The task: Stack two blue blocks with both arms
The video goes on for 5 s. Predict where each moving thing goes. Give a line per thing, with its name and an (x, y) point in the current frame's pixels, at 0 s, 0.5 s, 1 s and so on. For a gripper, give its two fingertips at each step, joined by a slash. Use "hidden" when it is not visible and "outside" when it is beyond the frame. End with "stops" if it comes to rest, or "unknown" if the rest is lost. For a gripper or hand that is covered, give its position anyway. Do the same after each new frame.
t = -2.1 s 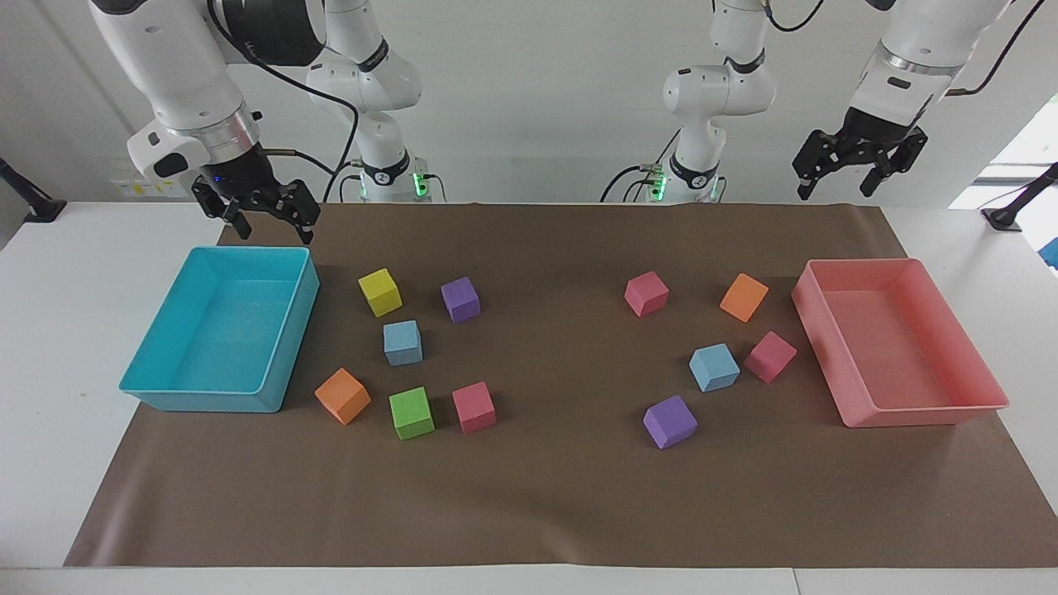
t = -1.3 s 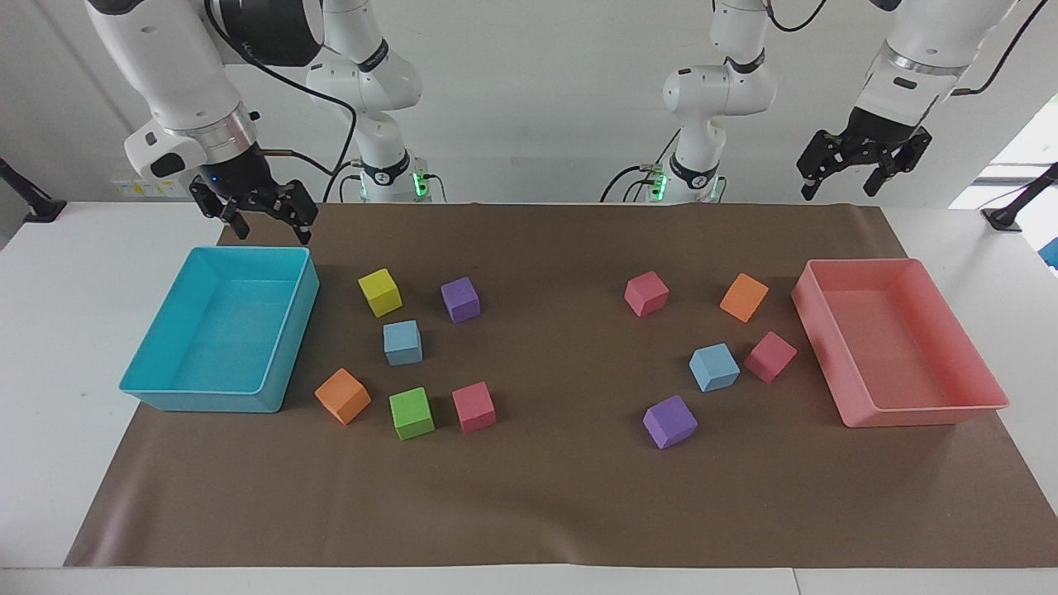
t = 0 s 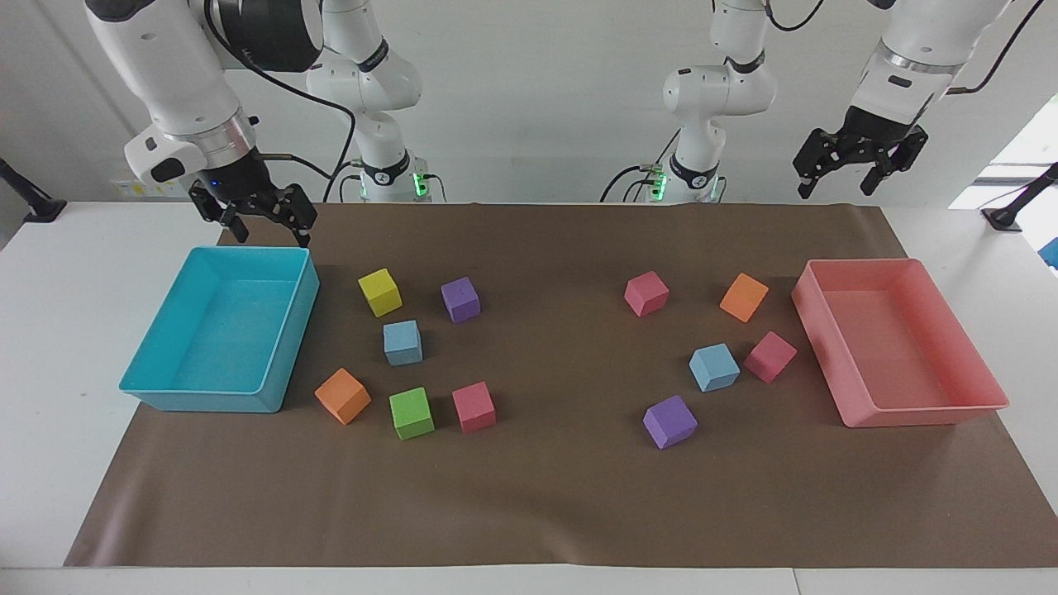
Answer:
robot's left gripper: (808, 194)/(867, 190) (770, 208)/(826, 202) (745, 244)/(798, 238) (731, 268)/(781, 260) (731, 269)/(781, 261) (731, 269)/(782, 261) (753, 247)/(807, 241) (792, 224)/(849, 219) stops
robot's right gripper: (246, 238)/(303, 243) (261, 259)/(316, 262) (306, 290)/(359, 290) (322, 305)/(374, 304) (341, 315)/(392, 312) (362, 331)/(411, 327) (383, 343)/(428, 338) (383, 343)/(427, 338) (391, 344)/(419, 341) (389, 347)/(418, 343) (407, 340)/(437, 337)

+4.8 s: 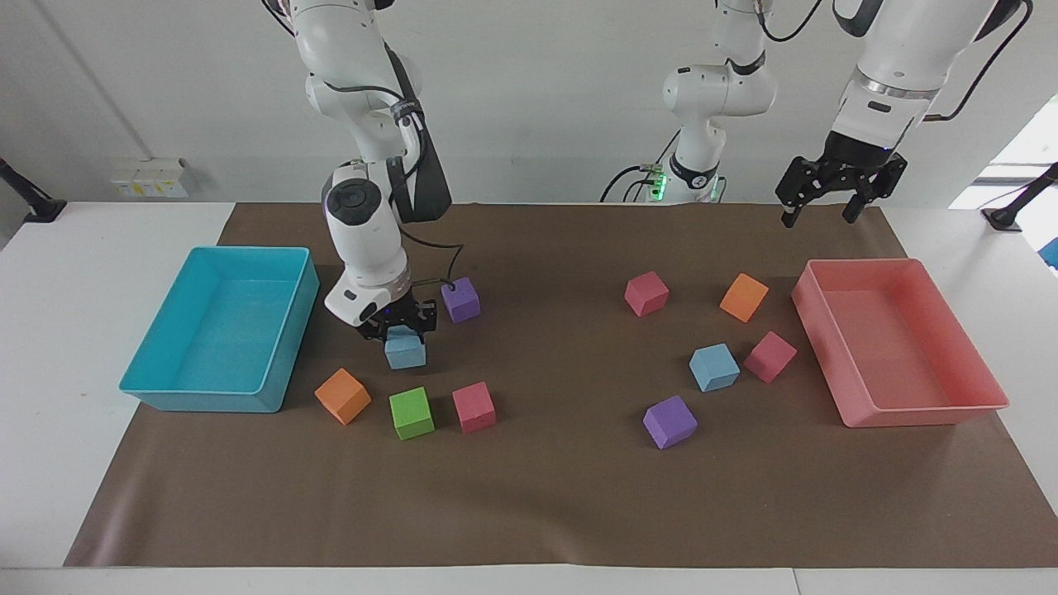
light blue block: (405, 345) (427, 340) (473, 325) (531, 318) (555, 317) stops
robot's left gripper: (792, 223)/(849, 218) (794, 223)/(851, 217) (808, 212)/(865, 207) (813, 201)/(872, 197) (809, 199)/(868, 196) (810, 195)/(870, 192) (811, 192)/(871, 189) (811, 192)/(871, 189) (811, 192)/(871, 189) (776, 200)/(831, 194) (706, 272)/(753, 262)
robot's right gripper: (391, 346)/(421, 342) (438, 333)/(469, 329) (492, 316)/(522, 311) (533, 321)/(562, 318) (538, 318)/(566, 316) (544, 313)/(572, 312) (540, 314)/(567, 314) (539, 314)/(565, 313) (535, 312)/(578, 312) (520, 301)/(566, 303) (490, 299)/(532, 301)

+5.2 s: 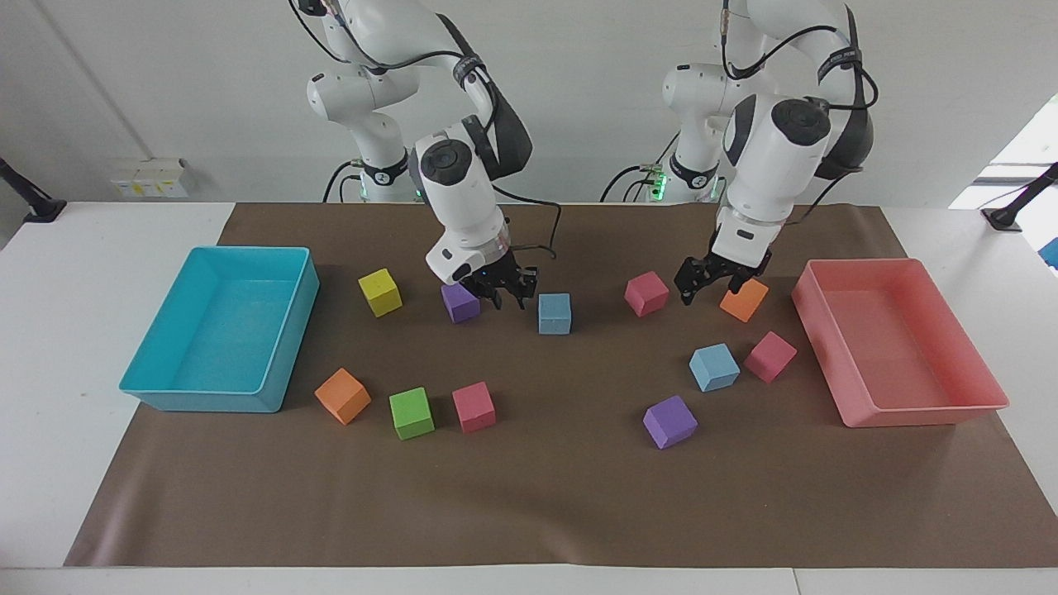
robot's left gripper: (691, 299)/(735, 289) (670, 340)/(711, 328) (690, 344)/(735, 334) (706, 357)/(750, 347) (702, 364)/(746, 355) (699, 370)/(743, 361) (694, 377)/(737, 368) (694, 377)/(735, 369) (697, 378)/(730, 371) (701, 379)/(728, 373) (705, 367)/(733, 360)
robot's right gripper: (498, 307)/(524, 307) (514, 306)/(514, 306) (519, 309)/(520, 309) (521, 312)/(521, 312) (523, 315)/(523, 315) stops

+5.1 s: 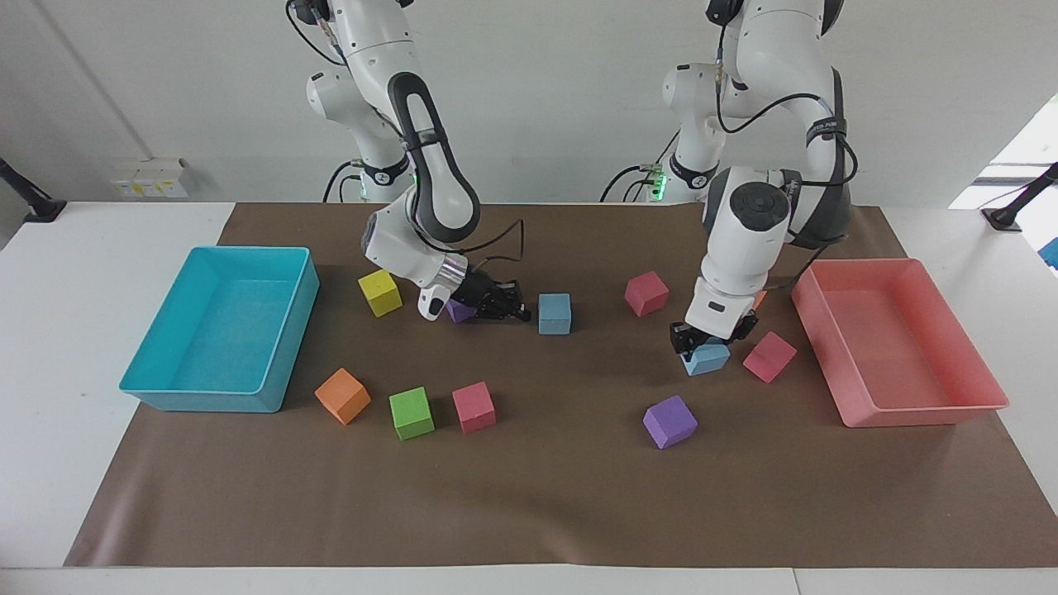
light blue block: (703, 352) (633, 320) (611, 296) (581, 277) (562, 273) (555, 279) (552, 283) (553, 288) stops
robot's left gripper: (692, 360)/(721, 354) (615, 322)/(645, 316) (581, 290)/(610, 287) (559, 273)/(588, 271) (548, 279)/(576, 278) (539, 285)/(566, 284) (537, 285)/(565, 285) (537, 291)/(564, 290) stops

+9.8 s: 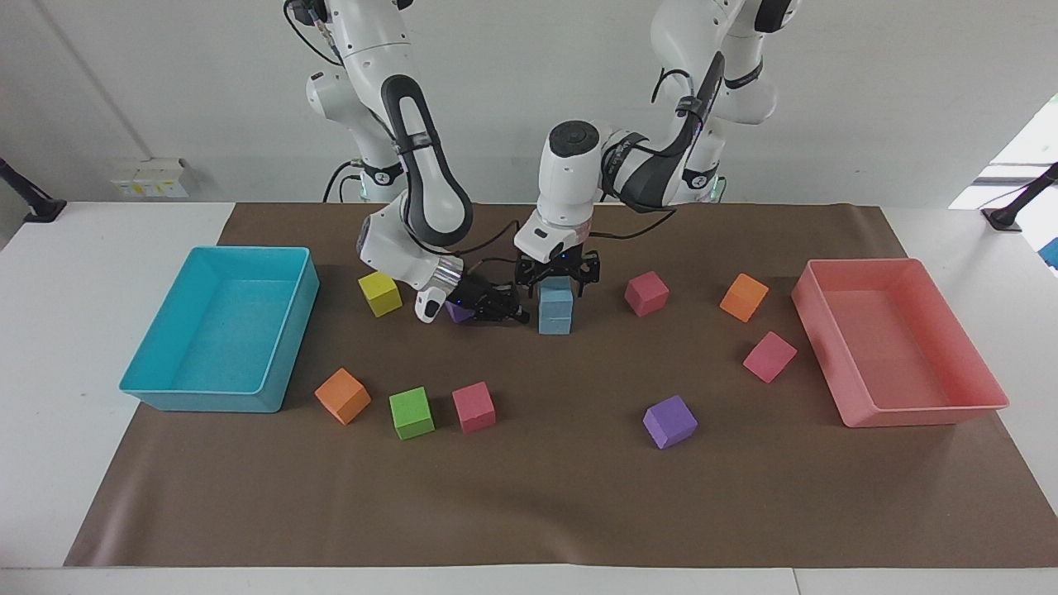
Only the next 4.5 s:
robot's left gripper: (536, 295)/(582, 293) (593, 285)/(645, 282) (635, 278)/(689, 273) (711, 264)/(767, 259) (765, 242)/(820, 235) (770, 228)/(825, 219) (769, 223)/(824, 215) (775, 219)/(831, 211) stops
robot's right gripper: (528, 321)/(528, 321) (528, 322)/(529, 322) (514, 334)/(530, 324) (501, 341)/(521, 330) (481, 346)/(506, 336) (443, 353)/(474, 342) (354, 331)/(392, 324) (280, 283)/(327, 282) (237, 238)/(292, 251) (230, 221)/(283, 234)

